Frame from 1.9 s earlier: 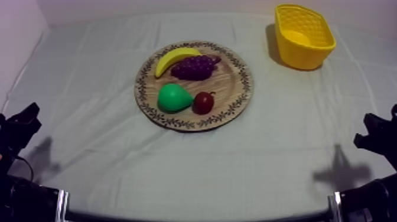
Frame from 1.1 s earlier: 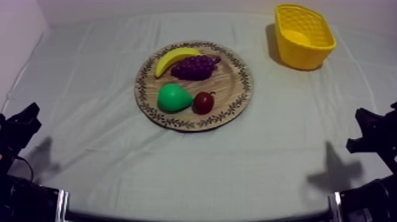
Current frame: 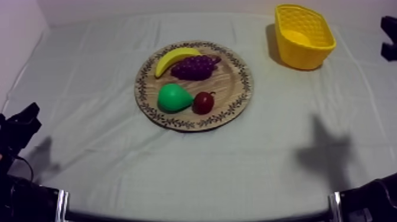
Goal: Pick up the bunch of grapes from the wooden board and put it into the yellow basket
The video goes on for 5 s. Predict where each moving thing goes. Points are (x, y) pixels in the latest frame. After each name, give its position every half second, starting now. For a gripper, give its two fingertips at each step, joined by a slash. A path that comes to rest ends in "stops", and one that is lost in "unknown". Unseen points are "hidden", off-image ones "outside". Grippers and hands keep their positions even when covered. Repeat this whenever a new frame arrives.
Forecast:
robot's right gripper: (385, 24)/(386, 24) outside outside outside outside outside outside (215, 5)/(215, 5) (214, 18)/(214, 17) (209, 41)/(219, 2) (205, 60)/(214, 18)

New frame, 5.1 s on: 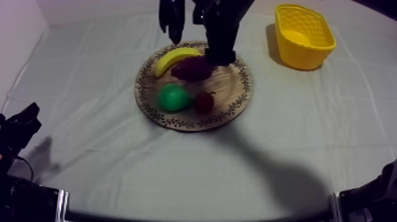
purple bunch of grapes: (195, 68) (195, 68) (195, 68) (195, 68) (195, 68) (199, 66) (213, 48) (252, 30) (305, 16) (337, 15) (340, 5)
robot's right gripper: (203, 65)/(212, 24) (193, 79)/(202, 43) (189, 84)/(199, 53) (188, 85)/(198, 54) (190, 82)/(196, 59) (193, 80)/(199, 58) (207, 63)/(215, 40) (242, 46)/(252, 22) (295, 23)/(312, 8) (329, 16)/(350, 11) outside

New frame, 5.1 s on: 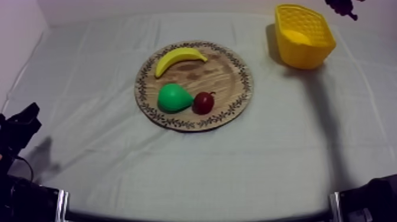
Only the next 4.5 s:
purple bunch of grapes: (340, 3) (323, 9) (306, 15) (303, 26) (299, 37) (297, 41) stops
robot's right gripper: outside outside (294, 16)/(313, 13) (292, 24)/(310, 20) (292, 19)/(320, 16) (310, 19)/(335, 17) (343, 38)/(352, 37) (355, 93)/(355, 93) (363, 117)/(363, 117) (361, 118)/(361, 118)

